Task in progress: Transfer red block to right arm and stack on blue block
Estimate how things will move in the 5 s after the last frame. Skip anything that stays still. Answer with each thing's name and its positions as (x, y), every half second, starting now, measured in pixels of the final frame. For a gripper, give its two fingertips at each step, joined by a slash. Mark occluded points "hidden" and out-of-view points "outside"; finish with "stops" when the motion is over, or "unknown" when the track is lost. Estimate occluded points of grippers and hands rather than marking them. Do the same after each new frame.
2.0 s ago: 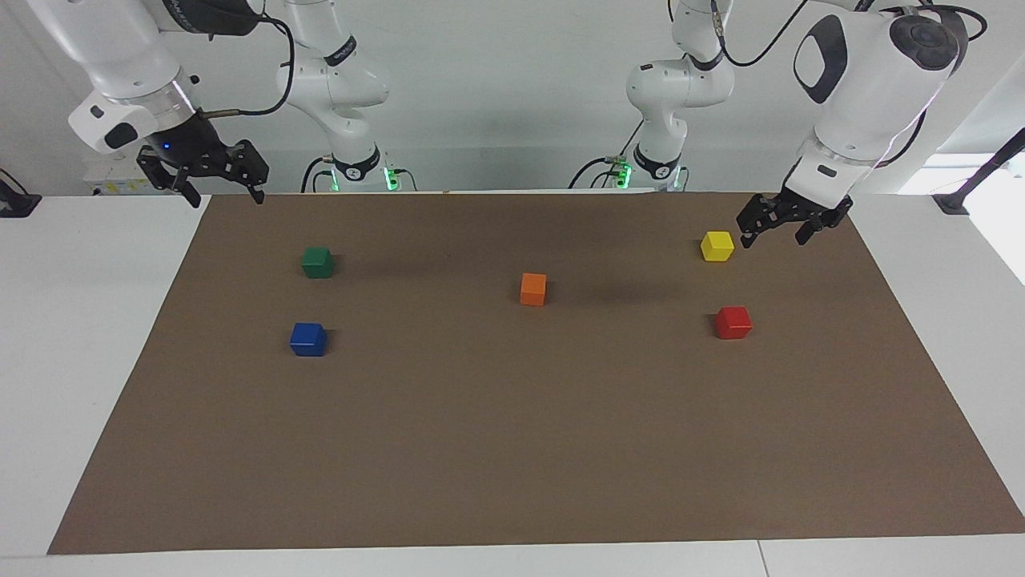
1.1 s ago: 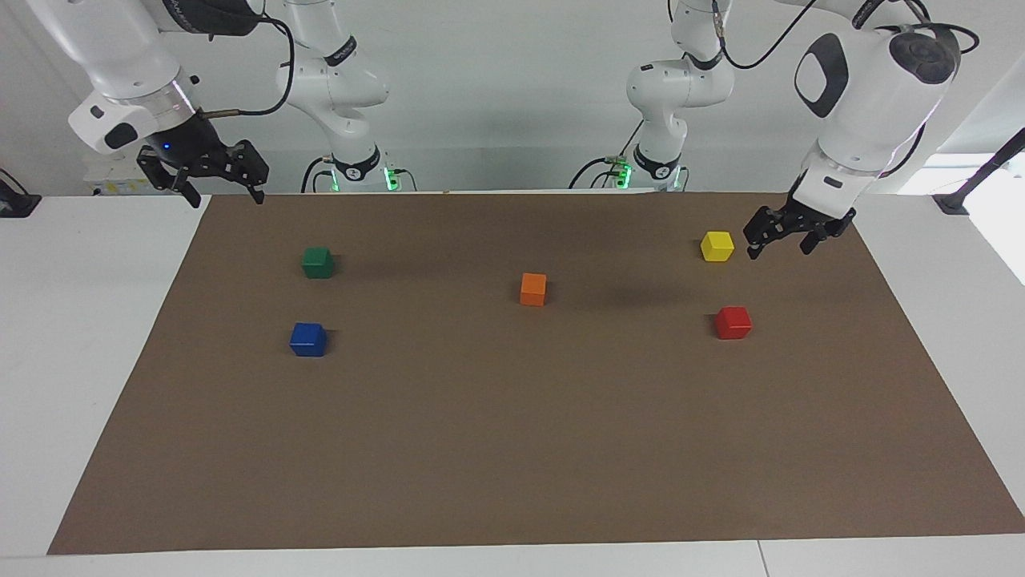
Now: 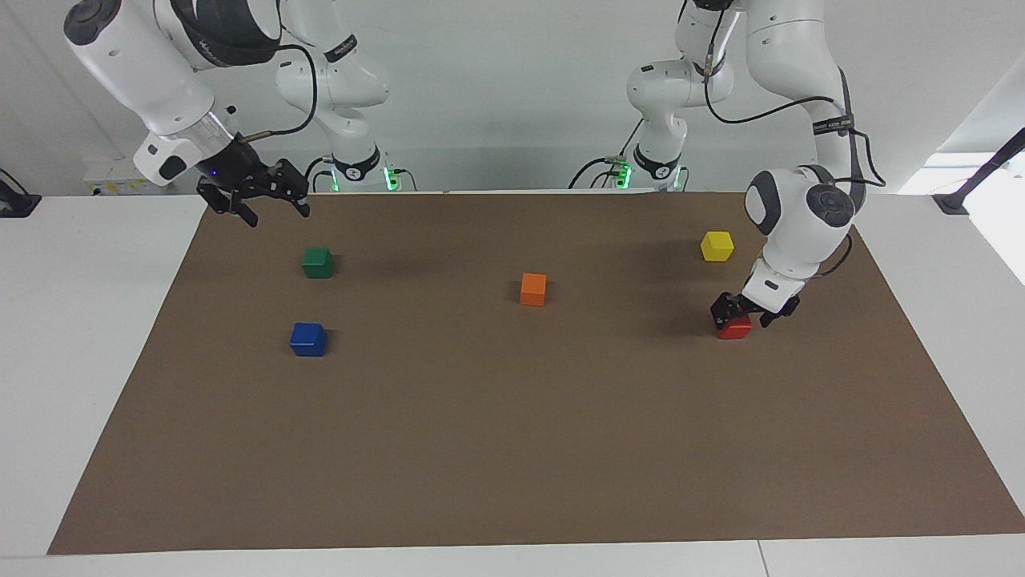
red block: (733, 322) (733, 322) (728, 292) (665, 231) (555, 158) (502, 148) stops
robot's left gripper: (722, 327)/(763, 324) (721, 327)/(746, 326) (715, 296)/(738, 290) (659, 239)/(667, 220) (541, 164)/(544, 144) (501, 164)/(498, 142) (490, 160)/(487, 140) (497, 162)/(493, 142) (495, 161)/(492, 142) (497, 158)/(495, 139) (503, 159)/(498, 125)
robot's right gripper: (255, 222)/(304, 213) (302, 236)/(334, 213) (353, 231)/(362, 194) (401, 201)/(391, 158) (449, 176)/(424, 133) (475, 176)/(439, 142) (502, 166)/(463, 140) (505, 161)/(465, 136) (510, 156)/(472, 133) (511, 147)/(487, 132) (511, 147)/(488, 132)

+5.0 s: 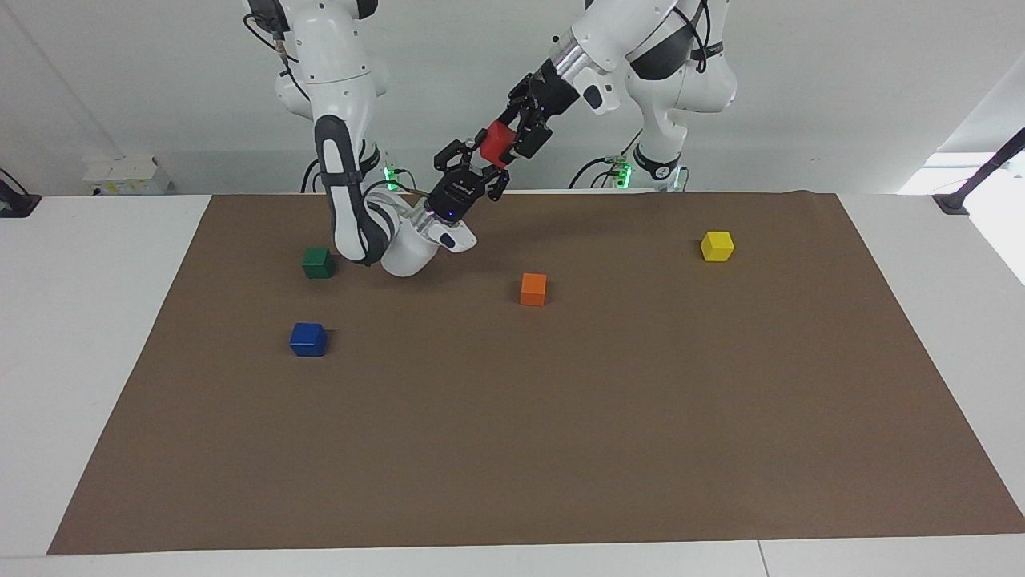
red block: (498, 143) (497, 143) (483, 152) (472, 155) (453, 151) (397, 164) (331, 190) (305, 235) (298, 284) (293, 312) (296, 320)
robot's left gripper: (501, 160)/(497, 127) (563, 172)/(558, 141) (648, 215)/(658, 191) (728, 209)/(764, 193) (762, 225)/(810, 211) (768, 230)/(818, 219) (747, 223)/(797, 214) (741, 238)/(791, 231) (737, 242)/(788, 236) (742, 237)/(794, 230) (744, 235)/(795, 228)
robot's right gripper: (511, 147)/(488, 132) (512, 145)/(488, 130) (496, 157)/(472, 138) (477, 166)/(464, 139) (455, 161)/(460, 132) (388, 169)/(410, 147) (311, 192)/(342, 183) (291, 234)/(322, 231) (283, 283)/(312, 281) (281, 310)/(310, 309) (284, 321)/(312, 320)

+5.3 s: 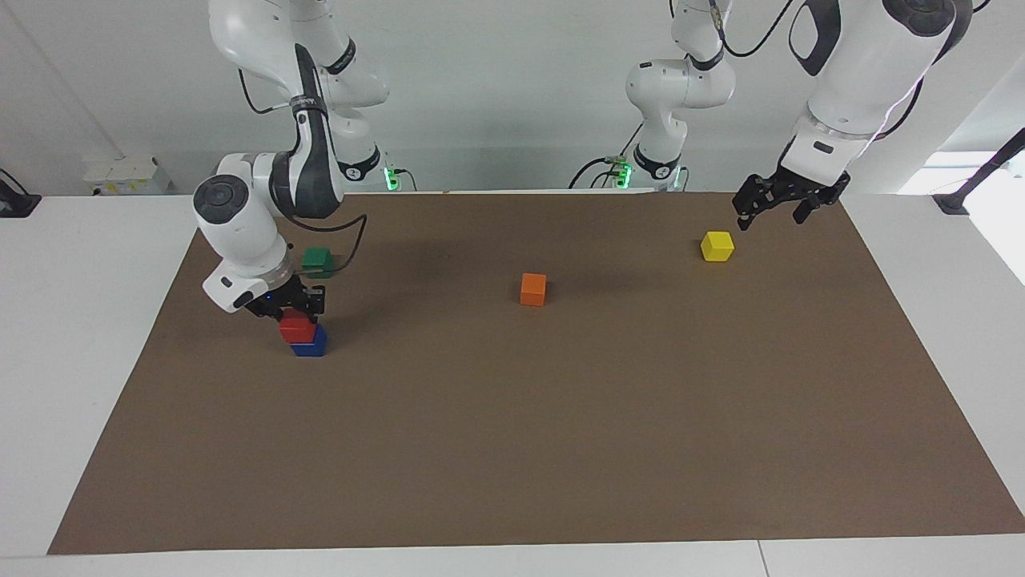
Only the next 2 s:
robot's right gripper: (284, 322)/(312, 320) (285, 323)/(315, 322) (271, 320)/(319, 318) (229, 286)/(287, 280) (217, 211)/(277, 205)

